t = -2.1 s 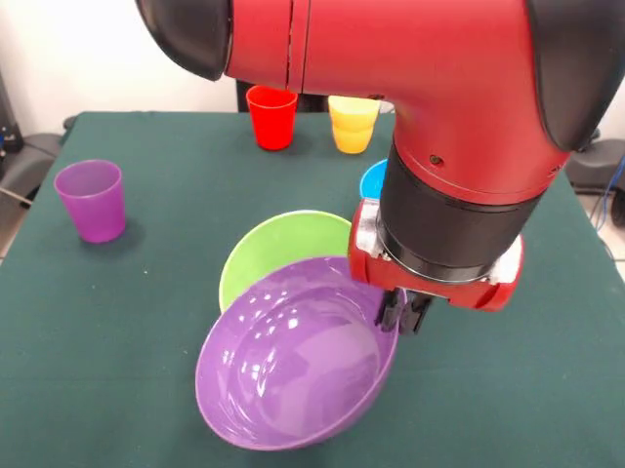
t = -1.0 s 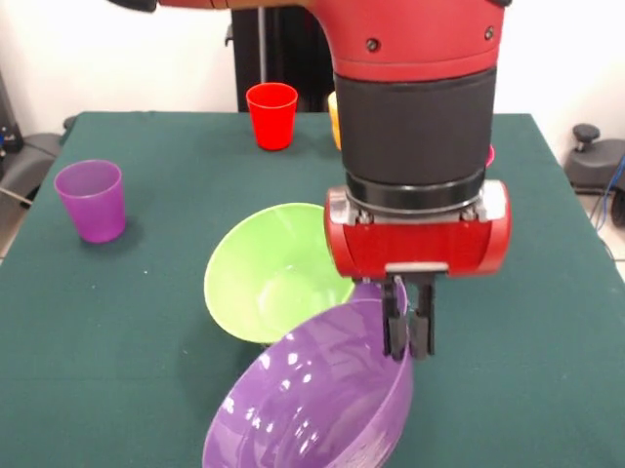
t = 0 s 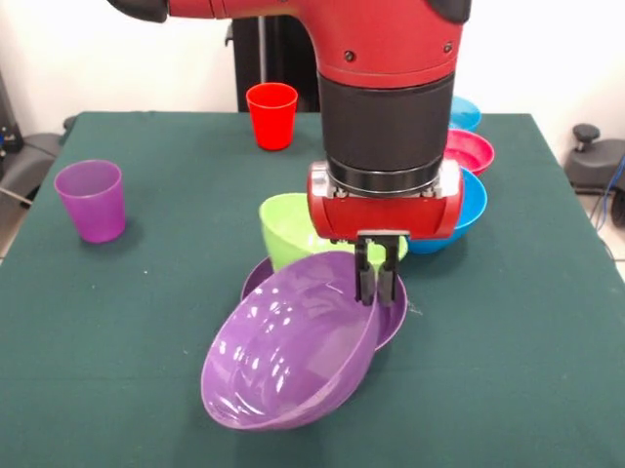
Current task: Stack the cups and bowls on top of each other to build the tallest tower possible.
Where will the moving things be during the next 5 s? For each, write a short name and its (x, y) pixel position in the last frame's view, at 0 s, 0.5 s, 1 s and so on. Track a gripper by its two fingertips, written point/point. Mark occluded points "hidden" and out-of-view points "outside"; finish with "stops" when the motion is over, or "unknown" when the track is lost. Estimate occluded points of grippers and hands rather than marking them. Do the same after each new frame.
purple bowl: (291, 341) (278, 342) (269, 305) (262, 253) (283, 175) (267, 161) (244, 180) (243, 228) (243, 240) (263, 188) (268, 142)
green bowl: (329, 256) (321, 253) (323, 250) (317, 250) (315, 251) (313, 251) (306, 251) stops
shallow purple plate: (324, 302) (318, 299) (310, 298) (303, 298) stops
gripper: (381, 304)/(381, 304) (364, 295)/(364, 295) (341, 269)/(341, 269) (342, 227)/(342, 227) (388, 138)/(388, 138) (364, 50)/(364, 50) (347, 112)/(347, 112) (337, 185)/(337, 185) (328, 215)/(328, 215) (345, 166)/(345, 166) (356, 103)/(356, 103)

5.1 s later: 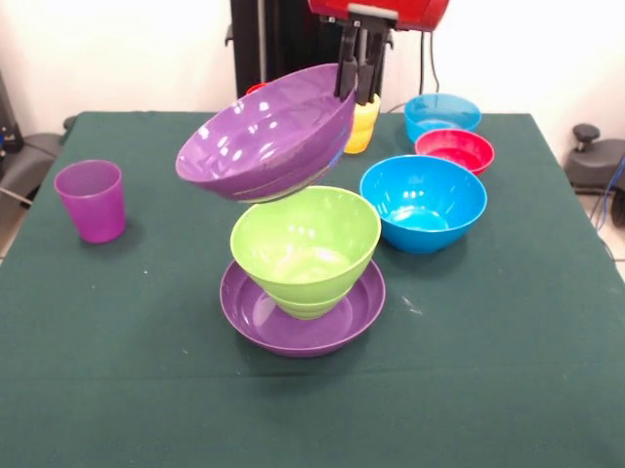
purple bowl: (268, 134) (261, 145) (270, 182) (282, 180) (297, 199) (314, 224) stops
gripper: (357, 103)/(357, 103) (347, 111)/(347, 111) (346, 146)/(346, 146) (361, 156)/(361, 156) (367, 151)/(367, 151) (397, 151)/(355, 143) (401, 151)/(357, 143) (407, 150)/(363, 142) (424, 169)/(375, 160) (496, 239)/(443, 228) (538, 302)/(489, 285)

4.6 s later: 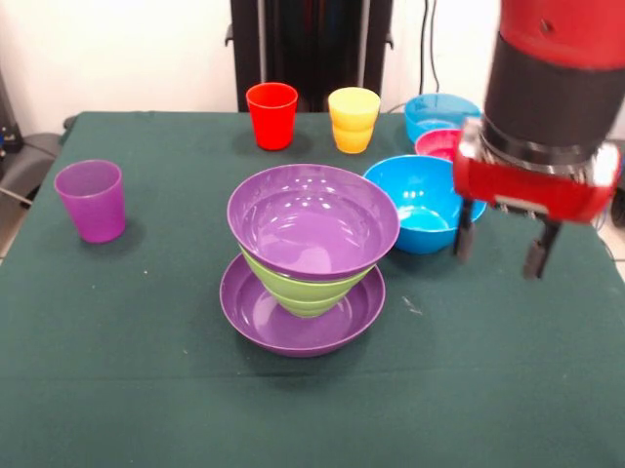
gripper: (523, 279)/(471, 265) (539, 252)/(494, 235) (528, 126)/(483, 108) outside (485, 11)/outside (461, 59)/(420, 46) (455, 71)/(414, 59) (438, 106)/(397, 92) (404, 201)/(365, 181) (420, 269)/(382, 247) (472, 281)/(433, 259)

